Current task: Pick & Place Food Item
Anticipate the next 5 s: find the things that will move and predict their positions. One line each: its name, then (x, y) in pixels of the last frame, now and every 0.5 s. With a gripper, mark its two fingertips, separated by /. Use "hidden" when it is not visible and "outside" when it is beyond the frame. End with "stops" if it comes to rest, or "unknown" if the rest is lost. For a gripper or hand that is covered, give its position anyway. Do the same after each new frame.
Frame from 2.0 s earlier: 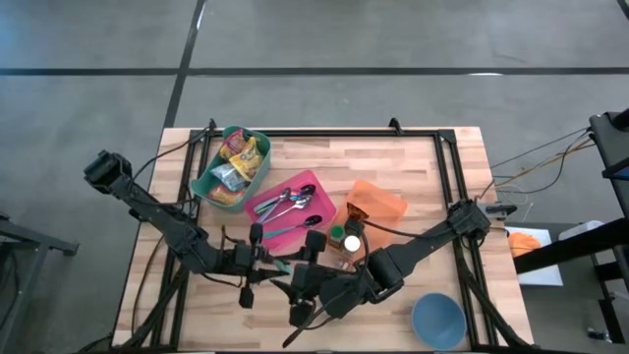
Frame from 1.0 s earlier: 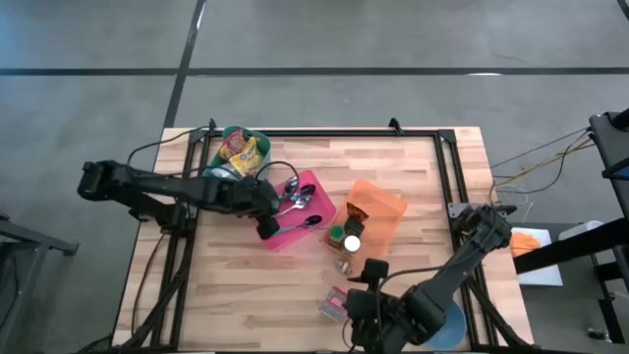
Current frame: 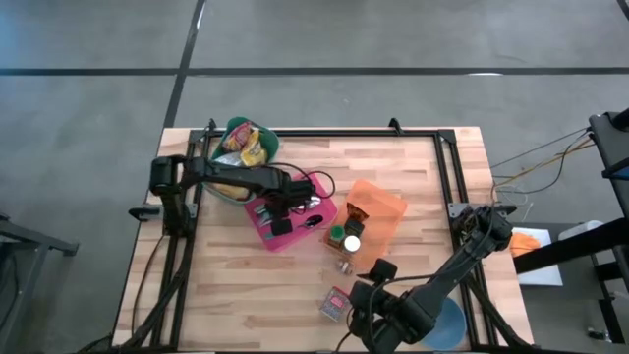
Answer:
robot's left gripper: (277, 211)/(278, 214) (273, 212)/(274, 215) (271, 213)/(273, 218) (270, 213)/(272, 218) (270, 212)/(272, 218) (261, 208)/(267, 222) (255, 211)/(261, 227) (245, 218)/(251, 234) (244, 220)/(250, 235) (244, 222)/(250, 238) (243, 225)/(250, 240)
robot's right gripper: (350, 296)/(358, 276) (349, 297)/(357, 277) (349, 297)/(357, 277) (348, 297)/(356, 277) (348, 298)/(356, 278) (348, 298)/(356, 278) (351, 303)/(351, 282) (341, 312)/(329, 295) (344, 297)/(330, 285) (350, 302)/(334, 291) (344, 302)/(329, 290)

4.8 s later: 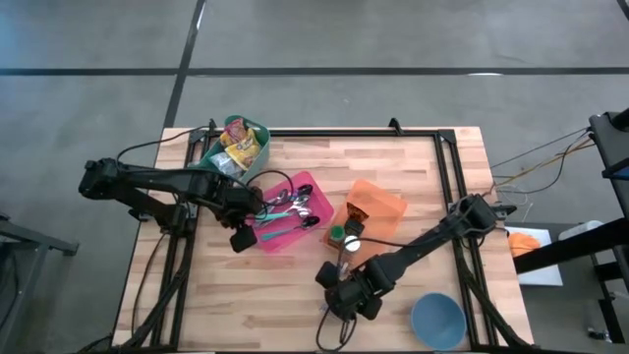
spice jar with pink lid: (335, 304) hidden hidden hidden hidden (335, 304) (335, 304) (335, 304) (335, 306) (329, 296) (317, 270)
robot's left gripper: (243, 223)/(250, 238) (243, 225)/(249, 240) (242, 226)/(249, 241) (243, 226)/(249, 241) (243, 226)/(249, 241) (243, 226)/(249, 241) (243, 226)/(249, 241) (243, 226)/(250, 241) (243, 226)/(250, 241) (249, 227)/(257, 241) (279, 232)/(286, 246)
robot's right gripper: (345, 302)/(329, 291) (341, 304)/(328, 289) (332, 310)/(324, 291) (332, 313)/(323, 292) (332, 314)/(321, 288) (342, 319)/(325, 296) (345, 313)/(327, 293) (346, 312)/(328, 292) (345, 309)/(331, 295) (340, 306)/(329, 291) (320, 274)/(318, 257)

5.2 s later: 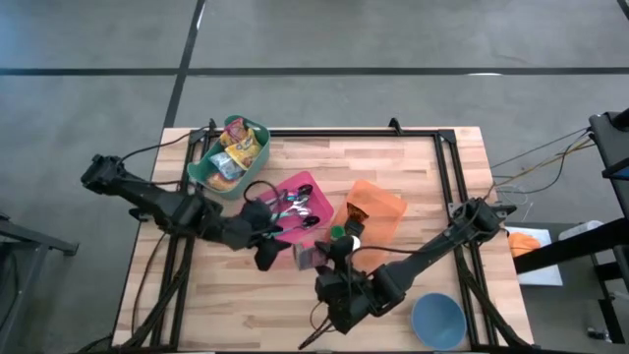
spice jar with pink lid: (311, 255) (309, 252) (307, 249) (307, 251) (307, 253) (307, 253) (304, 249) (301, 246) (300, 245) (297, 243) (282, 242)
robot's left gripper: (283, 230)/(291, 245) (291, 235)/(297, 251) (295, 240)/(300, 256) (295, 246)/(298, 262) (295, 255)/(294, 274) (296, 254)/(294, 278) (296, 250)/(297, 272) (294, 239)/(300, 257) (295, 237)/(300, 251) (294, 236)/(298, 248) (277, 232)/(279, 247)
robot's right gripper: (314, 261)/(316, 244) (308, 252)/(314, 235) (307, 251)/(313, 234) (308, 252)/(314, 235) (307, 253)/(314, 236) (308, 253)/(315, 236) (306, 254)/(312, 236) (301, 253)/(308, 234) (300, 253)/(306, 235) (297, 258)/(306, 231) (301, 270)/(310, 245)

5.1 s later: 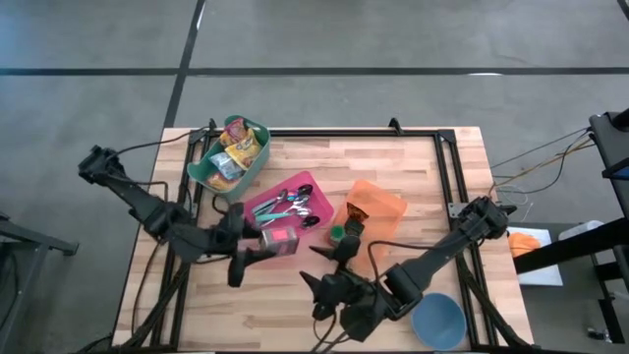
spice jar with pink lid: (279, 242) (266, 271) (260, 287) (258, 292) (261, 288) (260, 292) (268, 284) (301, 247) (334, 214) (367, 197) (392, 202)
robot's left gripper: (275, 237)/(276, 252) (262, 265)/(259, 284) (254, 288)/(246, 308) (256, 282)/(249, 302) (258, 278)/(252, 298) (257, 284)/(249, 305) (259, 277)/(248, 308) (253, 259)/(248, 287) (251, 260)/(248, 282) stops
robot's right gripper: (301, 270)/(310, 247) (286, 294)/(291, 269) (277, 310)/(279, 282) (272, 303)/(275, 277) (271, 298)/(273, 272) (269, 306)/(268, 285) (273, 299)/(274, 280) (311, 249)/(319, 236) (346, 217)/(358, 209) (355, 191)/(368, 186) (384, 203)/(396, 200)

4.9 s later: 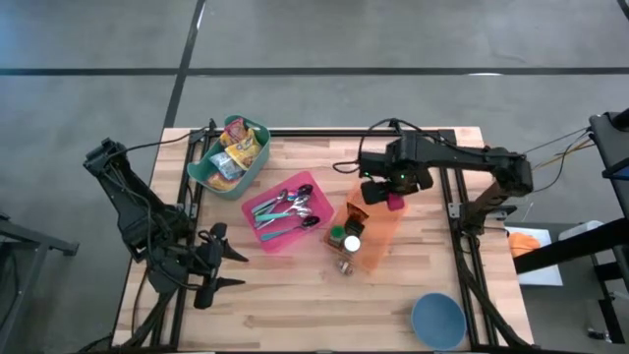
spice jar with pink lid: (394, 201) (385, 207) (378, 212) (375, 212) (374, 211) (374, 211) (374, 211) (374, 211) (374, 211) (374, 207) (374, 202)
robot's right gripper: (385, 200)/(398, 196) (377, 207)/(388, 205) (371, 212)/(382, 209) (365, 212)/(381, 208) (366, 210)/(382, 206) (373, 202)/(388, 197) (382, 225)/(384, 224) (365, 272)/(365, 272) (356, 282)/(356, 282) (360, 261)/(361, 261) (355, 261)/(355, 261)

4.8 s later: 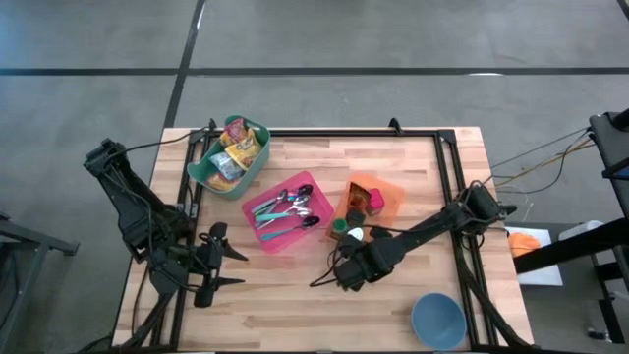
robot's right gripper: (360, 253)/(360, 253) (344, 277)/(345, 276) (339, 283)/(345, 274) (341, 283)/(346, 272) (341, 282)/(346, 271) (341, 280)/(345, 268) (342, 275)/(346, 264) (344, 273)/(348, 262) (345, 269)/(346, 266) (336, 277)/(337, 272) (344, 272)/(348, 258)

